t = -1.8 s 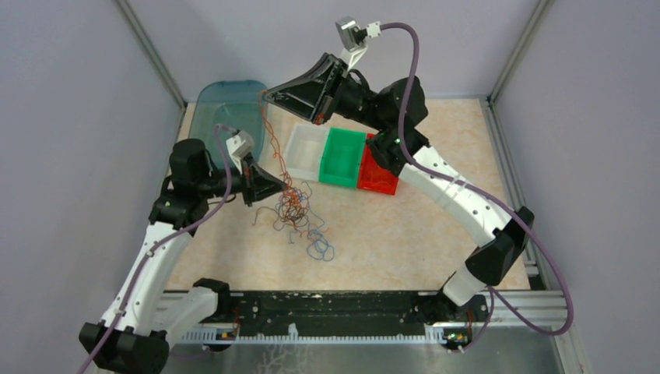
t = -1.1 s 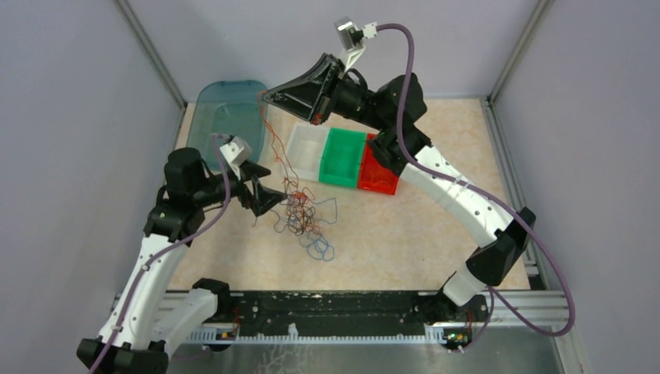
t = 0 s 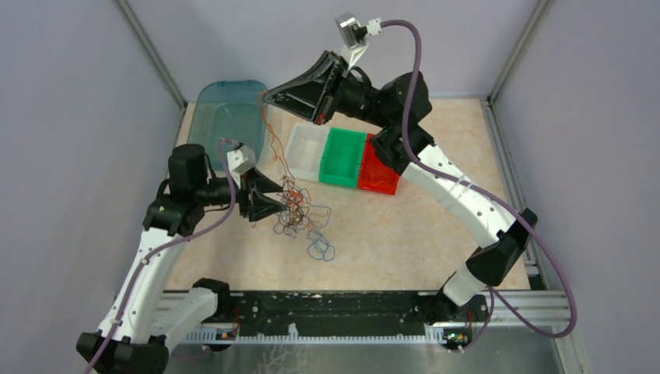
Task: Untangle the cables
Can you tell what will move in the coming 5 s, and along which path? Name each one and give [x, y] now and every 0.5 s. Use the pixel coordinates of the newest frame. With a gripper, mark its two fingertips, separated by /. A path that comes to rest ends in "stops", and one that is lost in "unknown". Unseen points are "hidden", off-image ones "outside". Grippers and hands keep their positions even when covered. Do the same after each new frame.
orange cable: [282, 158] [292, 149] [303, 139] [357, 126] [404, 112] [425, 96] [516, 103] [379, 106] [359, 104] [344, 105] [337, 108]
orange cable: [297, 204] [296, 198] [294, 191] [312, 184] [334, 180] [335, 176] [424, 196] [381, 186] [365, 194] [351, 193] [344, 188]
long blue cable: [300, 215] [297, 209] [293, 201] [290, 202] [291, 204] [295, 206] [366, 226] [345, 229] [338, 235] [333, 233] [331, 227]
dark brown cable: [291, 212] [289, 211] [287, 211] [277, 216] [267, 222] [267, 224] [277, 224] [291, 229] stops
robot's left gripper: [283, 189]/[287, 207] [286, 191]/[287, 194] [279, 191]/[279, 191] [268, 187]/[268, 187] [252, 194]/[252, 194] [246, 202]/[246, 202] [235, 194]/[251, 213] [257, 168]/[273, 195] [289, 172]/[297, 203] [321, 173]/[327, 204] [330, 164]/[334, 188]
robot's right gripper: [262, 96]/[262, 96] [262, 100]/[262, 100] [289, 86]/[289, 86] [380, 48]/[380, 47] [457, 24]/[457, 24] [499, 9]/[500, 9] [573, 11]/[574, 11] [409, 39]/[409, 39] [372, 28]/[372, 28] [353, 29]/[353, 29] [348, 36]/[348, 35]

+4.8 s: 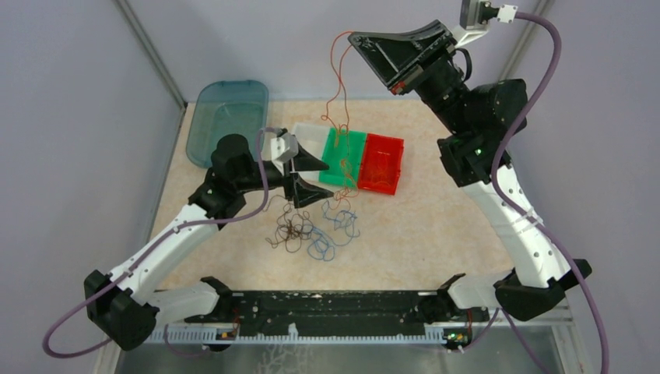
orange cable: [339, 106] [333, 112] [327, 118] [324, 121] [321, 124] [326, 122] [330, 121] [352, 113] [397, 106] [381, 109] [362, 115]
orange cable: [345, 184] [344, 192] [343, 197] [340, 201] [336, 204] [327, 202] [318, 200] [314, 200] [319, 202] stops
robot's left gripper: [329, 168]/[334, 193] [331, 162]/[335, 185] [325, 170]/[330, 194] [326, 177]/[330, 193] [333, 183]/[334, 199] [335, 185]/[335, 186] [322, 189]/[322, 189] [299, 180]/[299, 180] [290, 181]/[300, 210] [295, 180]/[303, 209] [282, 191]/[292, 216]
robot's right gripper: [351, 33]/[351, 33] [340, 44]/[340, 44] [328, 52]/[328, 51] [328, 53]/[328, 53] [323, 59]/[323, 59] [320, 61]/[320, 61] [332, 56]/[332, 55] [374, 61]/[374, 60] [431, 25]/[432, 25] [397, 35]/[397, 35] [377, 68]/[377, 68]

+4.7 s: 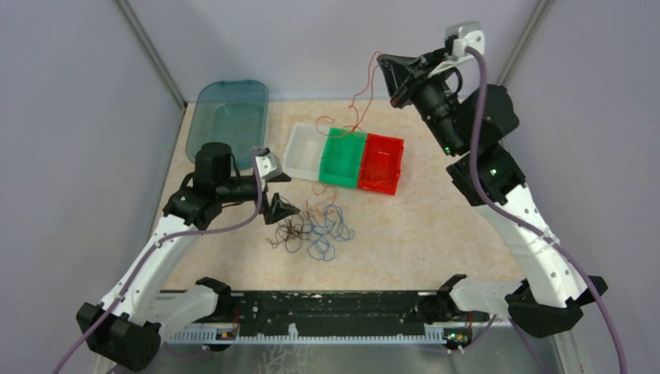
orange cable: [356, 106] [368, 122] [375, 137] [379, 148] [382, 159] [381, 165] stops
robot's left gripper: [292, 180]/[300, 209] [277, 191]/[288, 217] [275, 192]/[286, 218] [275, 192]/[286, 218] [275, 191]/[286, 217] [275, 191]/[287, 218] [275, 190]/[287, 216] [276, 190]/[288, 217] [271, 187]/[285, 211] stops
robot's right gripper: [381, 54]/[381, 54] [383, 72]/[383, 72] [391, 79]/[391, 79] [398, 80]/[398, 80] [402, 110]/[402, 110] [389, 136]/[390, 136] [379, 161]/[383, 161] [367, 120]/[392, 119] [327, 187]/[344, 179] [328, 202]/[343, 196] [324, 193]/[327, 192]

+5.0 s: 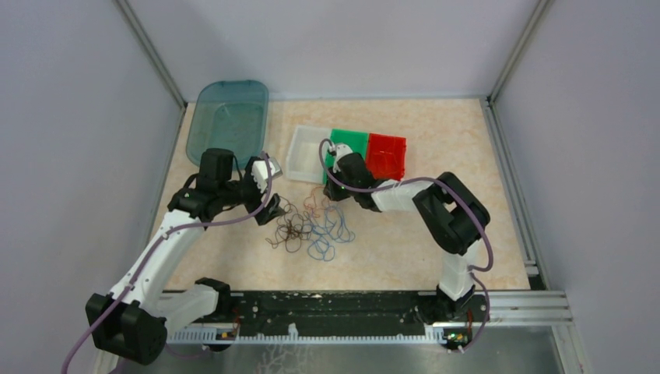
orange cable: [317, 200] [321, 171] [326, 141] [320, 123] [308, 123] [303, 127] [295, 135] [293, 133] [293, 133] [327, 114] [357, 99]
long blue cable: [328, 224] [330, 219] [331, 213] [325, 206] [319, 203] [319, 205] [317, 208] [313, 210] stops
robot's left gripper: [270, 186]/[284, 211] [271, 186]/[284, 210] [271, 185]/[284, 210] [280, 176]/[293, 201] [291, 184]/[298, 208] [293, 179]/[294, 208] [298, 181]/[294, 206] [297, 187]/[296, 198] [297, 192]/[297, 192] [290, 188]/[290, 188] [279, 203]/[279, 203]
robot's right gripper: [324, 192]/[326, 191] [315, 163]/[315, 163] [337, 110]/[338, 110] [324, 109]/[324, 108] [315, 100]/[315, 100] [312, 104]/[312, 104] [298, 113]/[298, 113] [296, 114]/[296, 113] [296, 112]/[296, 112] [322, 94]/[322, 94] [368, 73]/[368, 73]

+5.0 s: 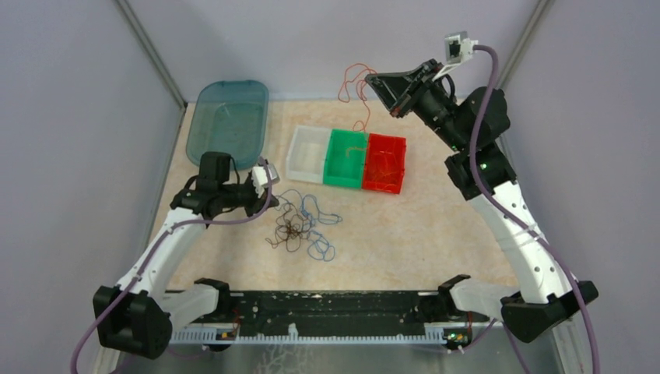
orange cable: [358, 99] [372, 136] [379, 152] [383, 163] stops
long blue cable: [310, 212] [307, 211] [307, 211] [306, 212] [306, 210] [305, 206] [298, 196] [285, 186] [277, 178] [276, 176] [272, 170]
robot's left gripper: [279, 203]/[279, 203] [283, 190]/[283, 190] [284, 190]/[284, 190] [285, 188]/[285, 188] [285, 187]/[285, 187] [286, 179]/[286, 179] [280, 159]/[280, 159] [260, 132]/[260, 132] [244, 120]/[244, 120] [243, 121]/[243, 121] [237, 120]/[237, 120]
robot's right gripper: [369, 74]/[369, 74] [387, 113]/[387, 113] [394, 135]/[395, 135] [381, 147]/[394, 146] [358, 115]/[376, 110] [300, 186]/[308, 166] [287, 193]/[298, 177] [302, 196]/[311, 188] [302, 203]/[312, 194] [286, 217]/[293, 207] [284, 200]/[287, 198]

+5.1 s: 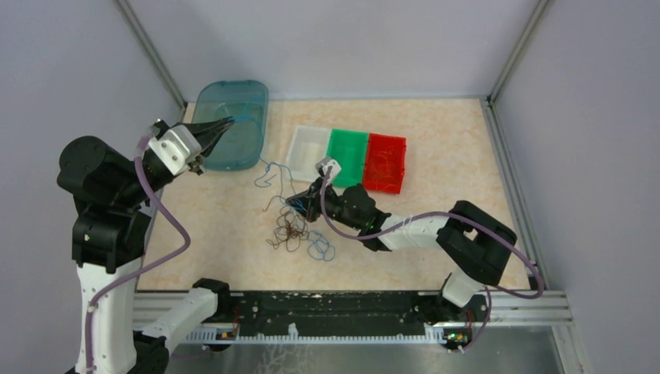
long blue cable: [271, 168] [245, 142] [226, 129] [230, 133] [230, 134] [228, 132] [221, 125] [212, 116] [198, 109] [140, 97] [211, 107]
dark brown cable: [290, 228] [288, 227] [276, 230] stops
robot's left gripper: [233, 117]/[233, 117] [197, 79]/[197, 79] [173, 61]/[173, 61] [187, 73]/[187, 73] [188, 74]/[188, 74] [185, 71]/[185, 71] [152, 25]/[152, 25] outside outside outside [178, 50]/[178, 50]
robot's right gripper: [286, 200]/[286, 199] [309, 214]/[309, 213] [306, 215]/[319, 208] [261, 197]/[270, 177] [251, 201]/[253, 193] [256, 192]/[256, 191] [298, 214]/[299, 214] [304, 215]/[304, 215] [307, 219]/[307, 219] [313, 225]/[313, 225] [292, 211]/[309, 196]

